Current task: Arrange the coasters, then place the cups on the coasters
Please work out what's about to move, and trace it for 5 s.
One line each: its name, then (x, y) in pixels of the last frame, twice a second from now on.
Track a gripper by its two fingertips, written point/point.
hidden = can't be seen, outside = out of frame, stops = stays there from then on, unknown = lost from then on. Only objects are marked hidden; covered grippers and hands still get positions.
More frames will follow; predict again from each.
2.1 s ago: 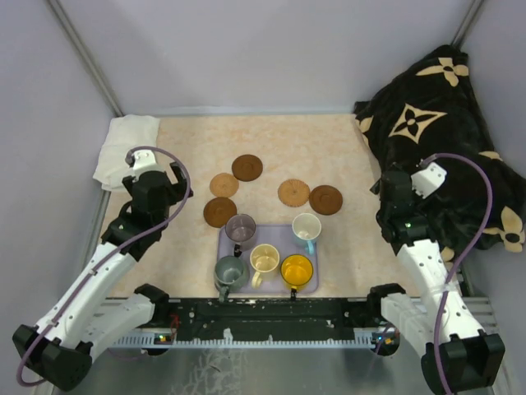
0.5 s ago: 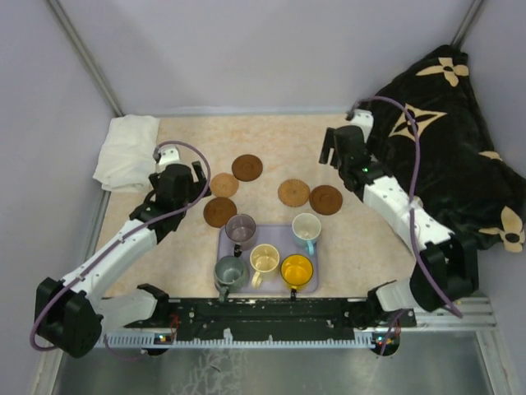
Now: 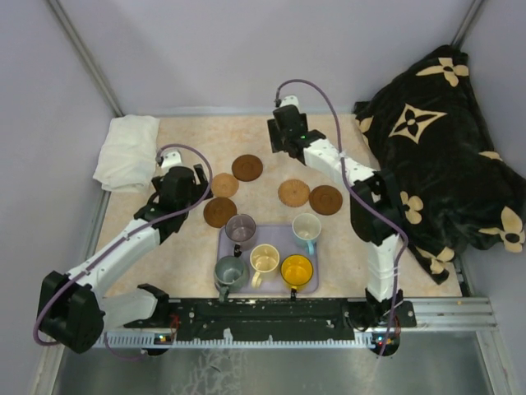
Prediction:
dark brown wooden coaster: (247, 167) (247, 167) (247, 167) (247, 167) (256, 165) (297, 158) (327, 167) (341, 173) (345, 178) stops
robot's left gripper: (179, 192)/(205, 183) (178, 194)/(205, 185) (178, 195)/(205, 186) (178, 196)/(204, 187) (177, 196)/(204, 187) (178, 197)/(205, 188) (181, 198)/(207, 189) (182, 198)/(208, 189) (182, 197)/(208, 189) (183, 200)/(209, 192) (188, 216)/(213, 210)
robot's right gripper: (279, 143)/(298, 139) (261, 158)/(284, 149) (247, 164)/(268, 153) (247, 169)/(269, 158) (259, 164)/(279, 157) (305, 159)/(325, 160) (335, 171)/(349, 174) (348, 175)/(363, 178) (350, 178)/(368, 181) (336, 172)/(347, 172) (324, 198)/(332, 197)

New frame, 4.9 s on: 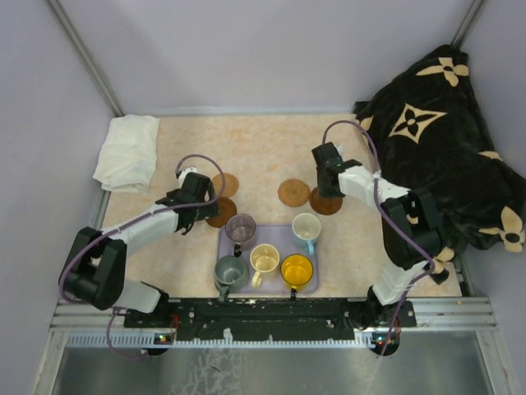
light woven coaster: (224, 185) (224, 185) (225, 180) (225, 172) (226, 163) (226, 159) (226, 159) (226, 159) (226, 159) (222, 158) (203, 165)
dark brown wooden coaster: (220, 211) (220, 211) (221, 207) (223, 198) (226, 188) (227, 184) stops
light woven coaster: (293, 193) (293, 193) (291, 192) (281, 189) (274, 189) (274, 189) (274, 189) (274, 189) (274, 189) (274, 189) (270, 183)
dark brown wooden coaster: (325, 200) (325, 200) (323, 198) (312, 186) (303, 178) (302, 178) (302, 178) (302, 178) hidden hidden (302, 178)
robot's left gripper: (186, 215)/(212, 209) (188, 218)/(213, 212) (194, 208)/(219, 202) (196, 200)/(221, 194) (201, 189)/(225, 183) (213, 177)/(236, 171) (209, 165)/(233, 159) (199, 156)/(222, 150) (197, 159)/(221, 155) (192, 160)/(215, 157) (170, 172)/(194, 165)
robot's right gripper: (325, 196)/(333, 196) (320, 202)/(328, 201) (314, 193)/(321, 192) (302, 177)/(309, 177) (297, 168)/(304, 167) (298, 167)/(305, 166) (270, 170)/(278, 167) (267, 183)/(274, 180) (265, 188)/(273, 185) (265, 195)/(272, 192) (259, 185)/(266, 183)

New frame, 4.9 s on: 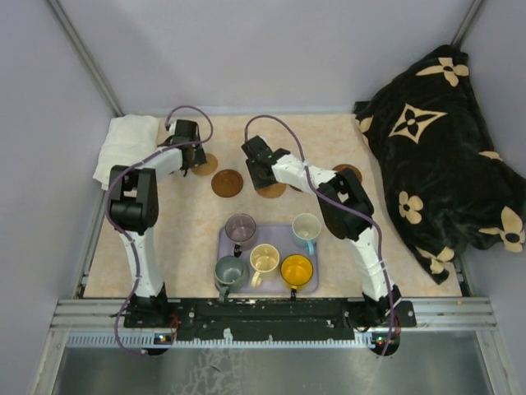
light woven coaster: (204, 164) (195, 171) (193, 174) (192, 178) (192, 178) hidden hidden (192, 178) stops
light woven coaster: (270, 184) (270, 171) (271, 170) (267, 174) (270, 178) stops
robot's left gripper: (173, 170)/(196, 163) (164, 178)/(187, 171) (162, 180)/(185, 173) (160, 175)/(184, 168) (167, 175)/(191, 167) (191, 179)/(217, 175) (198, 184)/(224, 183) (204, 197)/(230, 198) (201, 201)/(227, 201) (205, 191)/(230, 190) (205, 192)/(230, 192)
robot's right gripper: (259, 187)/(267, 184) (260, 173)/(267, 171) (260, 173)/(267, 171) (255, 176)/(263, 173) (259, 181)/(266, 179) (254, 181)/(264, 177) (255, 169)/(275, 162) (297, 168)/(318, 166) (311, 180)/(326, 179) (313, 182)/(329, 182) (309, 190)/(324, 189)

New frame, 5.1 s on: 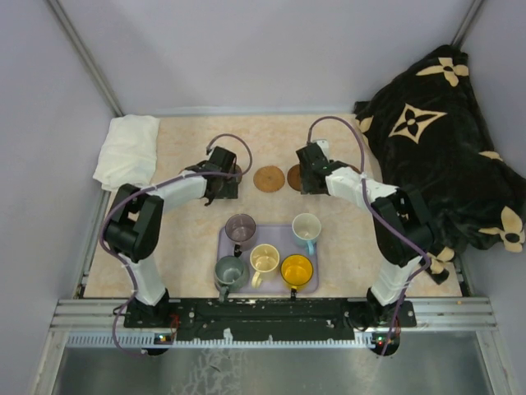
robot's left gripper: (205, 195)/(230, 195) (205, 189)/(231, 188) (199, 181)/(226, 179) (194, 178)/(221, 175) (193, 177)/(221, 175) (192, 180)/(219, 177) (192, 180)/(219, 177) (192, 180)/(219, 177) (192, 181)/(219, 178) (193, 183)/(220, 179) (196, 182)/(223, 179)
robot's right gripper: (309, 189)/(324, 188) (308, 186)/(324, 185) (306, 186)/(321, 185) (304, 173)/(320, 173) (306, 175)/(320, 175) (305, 176)/(319, 175) (309, 173)/(323, 173) (309, 171)/(323, 171) (311, 174)/(326, 174) (325, 160)/(340, 161) (344, 167)/(358, 170)

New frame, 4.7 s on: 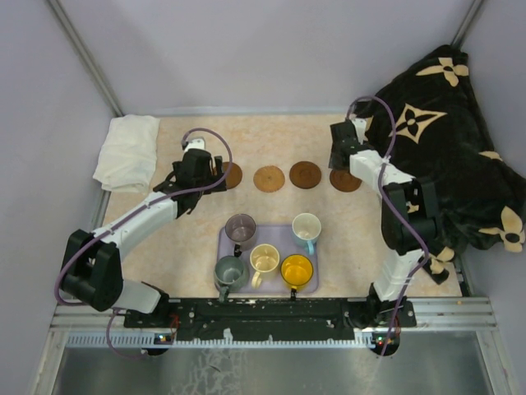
robot's left gripper: (194, 183)/(221, 179) (206, 182)/(232, 180) (234, 186)/(257, 190) (253, 186)/(274, 193) (256, 175)/(278, 182) (248, 172)/(270, 181) (247, 164)/(269, 174) stops

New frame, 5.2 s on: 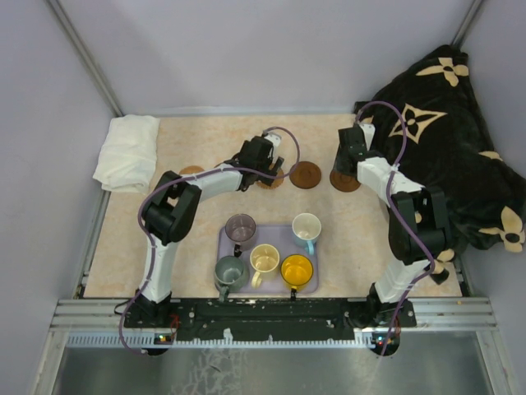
robot's left gripper: (246, 164)/(268, 175) (245, 165)/(267, 176) (244, 150)/(268, 161) (237, 155)/(262, 164) (209, 159)/(236, 162) (189, 159)/(217, 158) (163, 162)/(192, 156) (164, 171)/(191, 163) (161, 178)/(188, 170) (158, 184)/(186, 176) (160, 186)/(187, 179)
robot's right gripper: (342, 168)/(357, 172) (342, 168)/(357, 172) (342, 170)/(357, 173) (343, 176)/(358, 179) (352, 177)/(366, 181) (359, 176)/(359, 176) (356, 163)/(364, 165) (371, 154)/(400, 167) (359, 185)/(388, 195) (335, 213)/(360, 218) (296, 226)/(324, 225)

